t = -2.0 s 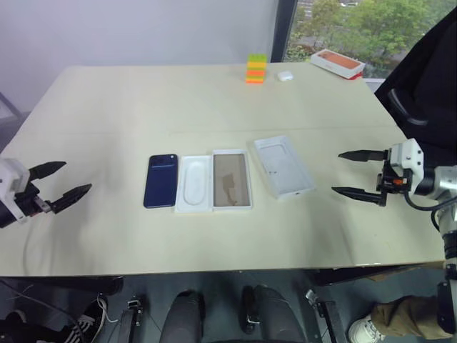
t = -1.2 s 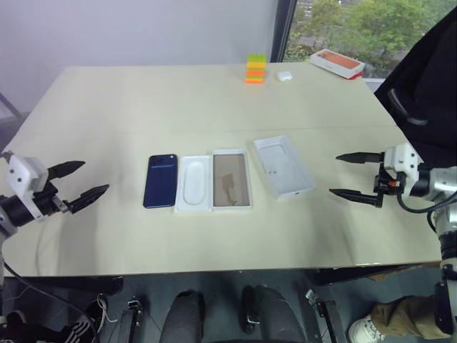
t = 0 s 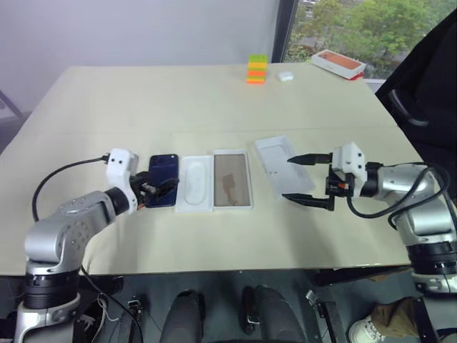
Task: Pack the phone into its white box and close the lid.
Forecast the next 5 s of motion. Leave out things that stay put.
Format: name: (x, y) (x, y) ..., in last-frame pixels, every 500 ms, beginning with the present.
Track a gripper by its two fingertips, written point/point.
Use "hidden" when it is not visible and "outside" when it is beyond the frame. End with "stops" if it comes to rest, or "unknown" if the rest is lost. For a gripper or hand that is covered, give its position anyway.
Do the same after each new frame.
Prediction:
white insert tray: (194, 184) (195, 184) (201, 184) (205, 187) (204, 189) (201, 174) (189, 166) (193, 166) (200, 168) (212, 169) (221, 174)
white box base with brown interior: (232, 179) (233, 179) (237, 179) (241, 179) (243, 179) (243, 179) (244, 179) (245, 180) (243, 182) (232, 190) (226, 195)
left gripper: (157, 175)/(179, 180) (182, 187)/(200, 182) (187, 188)/(206, 180) (189, 191)/(194, 188) (188, 191)/(191, 189) (184, 177)/(187, 174) (172, 169)/(175, 167) (176, 170)/(179, 168) (182, 170)/(185, 168) (195, 172)/(198, 170) (203, 177)/(206, 175)
right gripper: (286, 161)/(281, 194) (282, 160)/(277, 195) (283, 159)/(277, 194) (283, 158)/(277, 193) (283, 157)/(276, 192) (268, 169)/(263, 204) (243, 180)/(239, 214) (237, 199)/(235, 220) (239, 206)/(237, 213) (230, 209)/(229, 223) (243, 203)/(243, 223)

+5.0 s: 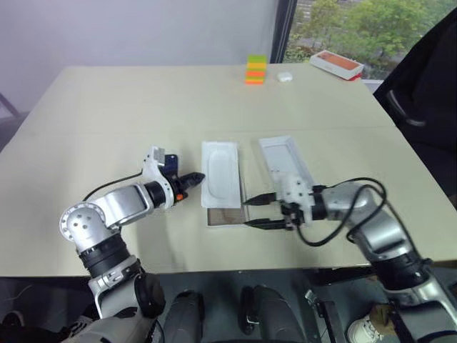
white insert tray: (221, 174) (226, 191) (224, 193) (223, 193) (221, 193) (223, 194) (226, 194) stops
left gripper: (203, 177)/(206, 175) (208, 192)/(211, 190) (208, 190)/(215, 186) (202, 188)/(210, 183) (173, 179)/(186, 180) (151, 173)/(172, 185) (153, 174)/(174, 186) (156, 171)/(176, 183) (157, 170)/(177, 183) (157, 171)/(177, 184) (150, 169)/(171, 180)
right gripper: (243, 203)/(243, 223) (262, 183)/(261, 201) (261, 182)/(259, 199) (251, 179)/(249, 194) (232, 177)/(230, 182) (220, 188)/(219, 190) (227, 193)/(227, 195) (227, 194)/(227, 196) (219, 194)/(219, 197) (225, 194)/(225, 197) (222, 187)/(222, 189)

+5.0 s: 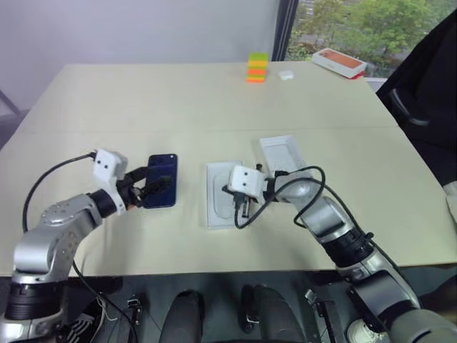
dark blue phone: (161, 181) (159, 181) (157, 182) (166, 184) (176, 186) (179, 187) (183, 188) stops
white insert tray: (226, 194) (226, 194) (225, 194) (226, 194) (231, 194) (234, 195) (236, 195) stops
white box base with brown interior: (227, 196) (226, 196) (225, 196) (226, 196) (231, 196) (234, 196) (236, 197) stops
left gripper: (150, 169)/(171, 180) (143, 168)/(153, 170) (141, 176)/(144, 171) (152, 182)/(154, 177) (161, 186)/(161, 180) (166, 189)/(166, 182) (170, 192)/(178, 187) (170, 190)/(175, 184) (169, 190)/(173, 182) (168, 191)/(171, 179) (169, 189)/(172, 177)
right gripper: (222, 187)/(222, 189) (199, 173)/(199, 177) (174, 171)/(174, 178) (179, 179)/(179, 187) (189, 179)/(189, 190) (192, 179)/(192, 191) (195, 179)/(196, 191) stops

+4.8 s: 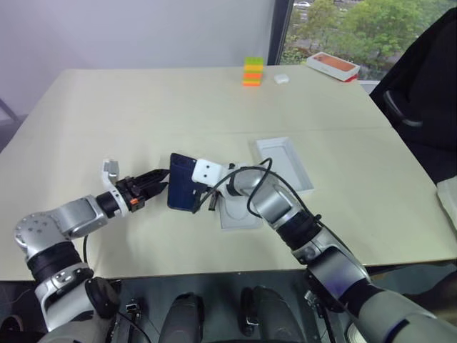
dark blue phone: (184, 183) (185, 191) (186, 191) (187, 191) (184, 194) (176, 199) (173, 201) (172, 199) (172, 204) (170, 199) (173, 195)
left gripper: (169, 183)/(171, 171) (171, 198)/(174, 186) (172, 195)/(176, 184) (173, 193)/(180, 182) (178, 195)/(187, 185) (184, 199)/(192, 192) (180, 200)/(186, 194) (177, 205)/(180, 201) (177, 210)/(180, 207) (178, 206)/(181, 203) (180, 203)/(182, 200)
right gripper: (197, 181)/(197, 193) (197, 181)/(198, 193) (201, 183)/(200, 196) (203, 185)/(201, 197) (198, 186)/(197, 199) (189, 190)/(190, 203) (188, 191)/(189, 204) (189, 191)/(190, 204) (190, 181)/(185, 195) (203, 173)/(196, 195) (230, 207)/(231, 236)

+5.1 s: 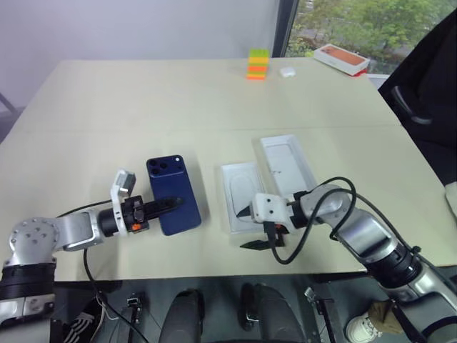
dark blue phone: (174, 194) (177, 190) (181, 185) (184, 179) (208, 172) (211, 166) (217, 172) (220, 175) stops
white insert tray: (246, 197) (235, 189) (225, 182) (224, 178) stops
white box base with brown interior: (246, 198) (235, 191) (225, 184) (224, 179) stops
left gripper: (180, 203)/(183, 200) (184, 199)/(187, 196) (188, 195)/(191, 192) (191, 189)/(193, 186) (213, 182)/(216, 179) (216, 176)/(218, 174) (223, 175)/(228, 172) (217, 176)/(223, 172) (201, 165)/(207, 161) (179, 160)/(192, 167) (170, 157)/(185, 171)
right gripper: (236, 216)/(239, 247) (227, 205)/(226, 232) (217, 194)/(213, 217) (218, 175)/(210, 204) (249, 167)/(241, 195) (249, 166)/(241, 194) (248, 167)/(240, 194) (245, 168)/(237, 195) (242, 163)/(233, 191) (237, 156)/(227, 184) (240, 160)/(231, 187)

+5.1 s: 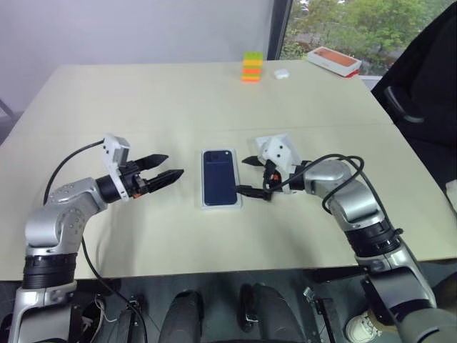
dark blue phone: (220, 177) (220, 177) (220, 177) (220, 177) (221, 177) (233, 189) (242, 204) stops
white insert tray: (221, 178) (221, 178) (221, 178) (221, 178) (222, 178) (233, 189) (243, 204) stops
white box base with brown interior: (221, 179) (221, 179) (221, 179) (221, 179) (222, 179) (233, 191) (243, 205) stops
left gripper: (169, 156)/(184, 171) (160, 159)/(176, 174) (174, 166)/(180, 171) (189, 175)/(191, 177) (195, 179)/(197, 182) (212, 194)/(214, 197) (220, 207)/(222, 210) (220, 205)/(222, 209) (217, 203)/(221, 208) (215, 203)/(218, 209) (188, 188)/(201, 207)
right gripper: (241, 161)/(233, 188) (254, 156)/(243, 182) (251, 167)/(248, 175) (248, 172)/(247, 174) (241, 177)/(241, 179) (253, 190)/(252, 192) (263, 207)/(262, 209) (264, 206)/(263, 213) (265, 190)/(262, 211) (264, 188)/(260, 211) (266, 156)/(255, 174)

